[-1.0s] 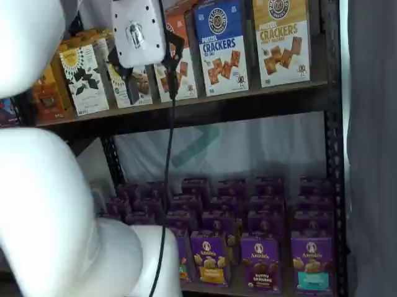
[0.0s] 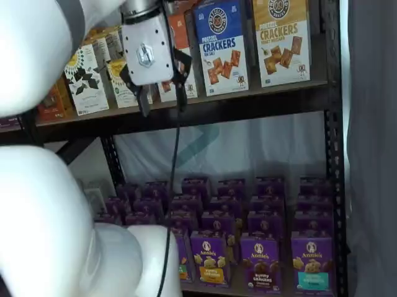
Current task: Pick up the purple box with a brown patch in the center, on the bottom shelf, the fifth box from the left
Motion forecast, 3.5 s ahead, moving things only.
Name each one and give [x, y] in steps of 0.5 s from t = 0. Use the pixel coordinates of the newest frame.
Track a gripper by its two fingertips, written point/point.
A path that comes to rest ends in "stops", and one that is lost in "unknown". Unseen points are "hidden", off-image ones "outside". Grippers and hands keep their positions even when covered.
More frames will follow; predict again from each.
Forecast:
gripper: [147, 110]/[181, 105] [158, 134]/[191, 130] [170, 168]/[200, 165] [183, 195]/[212, 192] [195, 216]/[223, 214] [204, 230]/[231, 228] [213, 236]/[240, 235] [218, 241]/[243, 240]

